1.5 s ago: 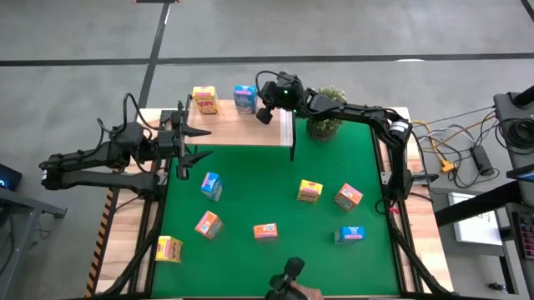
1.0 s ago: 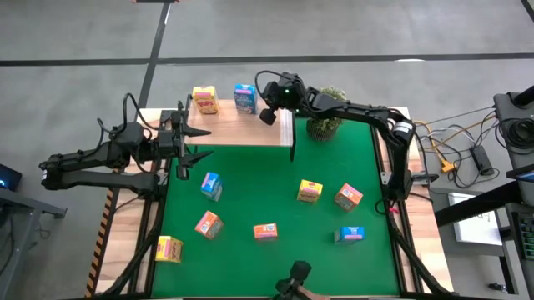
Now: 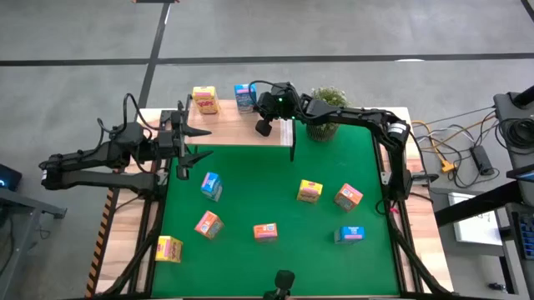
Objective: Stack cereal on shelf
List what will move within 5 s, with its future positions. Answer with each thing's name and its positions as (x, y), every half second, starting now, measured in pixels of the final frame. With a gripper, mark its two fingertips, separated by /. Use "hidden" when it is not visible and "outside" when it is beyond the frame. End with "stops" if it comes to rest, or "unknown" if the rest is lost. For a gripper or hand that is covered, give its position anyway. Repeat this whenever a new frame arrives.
robot's left gripper: (211, 133)/(212, 150) (211, 133)/(212, 150) (211, 133)/(212, 150) (219, 137)/(220, 152) (231, 140)/(233, 155) (233, 154)/(233, 169) (234, 185)/(229, 201) (240, 197)/(234, 213) stops
robot's right gripper: (253, 108)/(253, 108) (248, 106)/(248, 106) (247, 107)/(247, 107) (261, 121)/(261, 121) (284, 150)/(284, 150) (278, 199)/(278, 199) (268, 227)/(268, 227) (262, 239)/(262, 226) (268, 242)/(266, 223) (267, 239)/(266, 227) (268, 233)/(267, 222)

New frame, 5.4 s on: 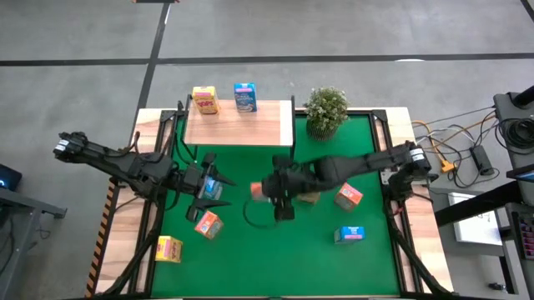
orange cereal box: (262, 192) (270, 132) (274, 104) (275, 93) stops
robot's left gripper: (235, 187)/(230, 204) (234, 179)/(230, 196) (222, 148)/(225, 166) (217, 140)/(221, 158) (217, 140)/(221, 158) (217, 141)/(221, 158) (217, 141)/(221, 158) (218, 141)/(222, 158) (217, 142)/(222, 157) (218, 153)/(224, 165) (220, 152)/(226, 166)
robot's right gripper: (265, 193)/(265, 183) (270, 132)/(269, 122) (281, 92)/(282, 84) (276, 90)/(277, 82) (277, 94)/(278, 86) (276, 97)/(277, 86) (276, 97)/(276, 84) (273, 93)/(274, 80) (268, 108)/(268, 96) (267, 137)/(267, 124) (238, 117)/(238, 113)

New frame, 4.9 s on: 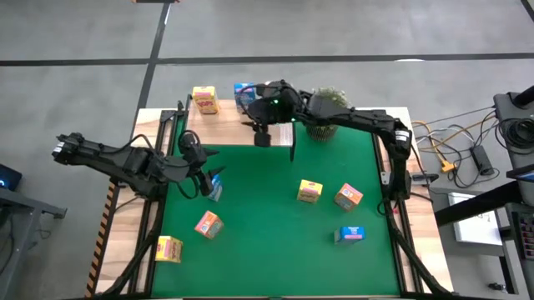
blue cereal box: (212, 187) (212, 187) (212, 187) (212, 187) (212, 187) (212, 187) (214, 185) (237, 169) (243, 137) (242, 117) (244, 118)
robot's left gripper: (220, 153)/(226, 166) (220, 152)/(226, 166) (208, 166)/(215, 176) (201, 178)/(212, 185) (201, 181)/(213, 188) (206, 183)/(215, 188) (210, 183)/(217, 188) (233, 163)/(233, 174) (241, 131)/(239, 142) (242, 112)/(240, 121) (243, 110)/(242, 120)
robot's right gripper: (241, 121)/(241, 114) (240, 106)/(240, 106) (238, 108)/(238, 108) (241, 116)/(241, 115) (248, 122)/(248, 122) (248, 127)/(248, 127) (250, 126)/(250, 126) (274, 124)/(274, 124) (285, 132)/(285, 132) stops

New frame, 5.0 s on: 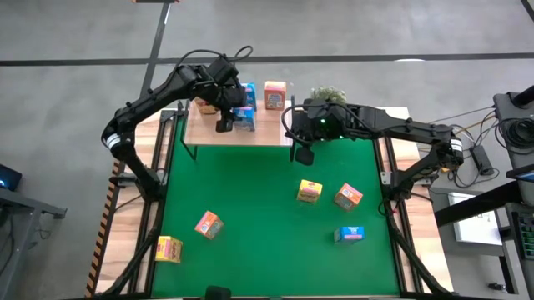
robot's left gripper: (243, 110)/(242, 120) (244, 107)/(243, 120) (237, 104)/(235, 117) (232, 111)/(231, 123) (229, 121)/(230, 129) (234, 126)/(234, 129) stops
robot's right gripper: (285, 135)/(285, 135) (284, 136)/(284, 136) (272, 134)/(272, 134) (270, 127)/(270, 127) (264, 127)/(264, 127) (250, 126)/(250, 126) (252, 125)/(252, 125) (252, 125)/(252, 124) (259, 120)/(259, 120) (257, 116)/(257, 116) (258, 114)/(258, 114)

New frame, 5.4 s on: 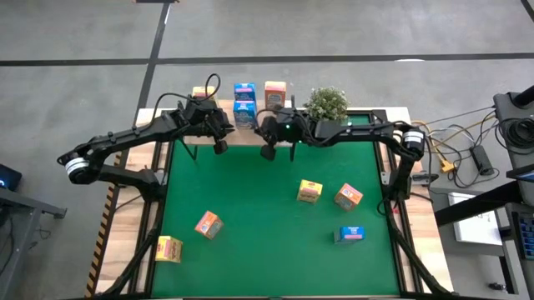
robot's left gripper: (234, 127)/(235, 129) (234, 127)/(235, 129) (235, 126)/(236, 128) (235, 126)/(235, 128) (241, 131)/(241, 133) (243, 125)/(244, 127) (243, 124)/(244, 126) (243, 125)/(244, 126) (241, 131)/(242, 133) (235, 162)/(235, 164) (218, 203)/(219, 204)
robot's right gripper: (254, 131)/(254, 130) (250, 123)/(250, 123) (250, 123)/(250, 123) (250, 124)/(250, 123) (250, 126)/(250, 126) (250, 125)/(250, 125) (251, 123)/(251, 123) (251, 122)/(251, 122) (254, 136)/(254, 136) (258, 153)/(258, 152) (263, 155)/(263, 155)

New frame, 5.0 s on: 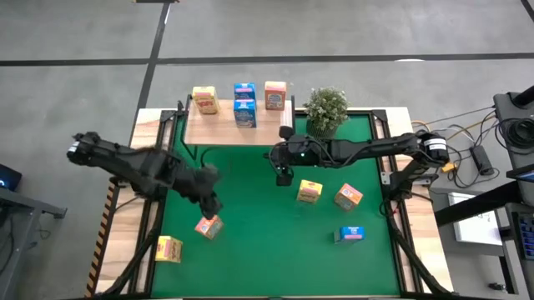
orange cereal box: (209, 225) (209, 225) (209, 225) (210, 225) (210, 226) (231, 223) (255, 169) (265, 140) (272, 117) (274, 119) (275, 121)
robot's left gripper: (218, 203)/(219, 204) (207, 219)/(213, 224) (200, 214)/(212, 224) (204, 217)/(213, 225) (206, 219)/(212, 225) (223, 212)/(227, 220) (244, 163)/(246, 173) (256, 127)/(258, 137) (262, 113)/(264, 122) (267, 117)/(269, 126) (268, 119)/(270, 127)
robot's right gripper: (263, 155)/(263, 155) (279, 153)/(279, 153) (281, 159)/(281, 159) (281, 160)/(281, 159) (281, 160)/(281, 159) (286, 159)/(286, 159) (295, 156)/(295, 156) stops

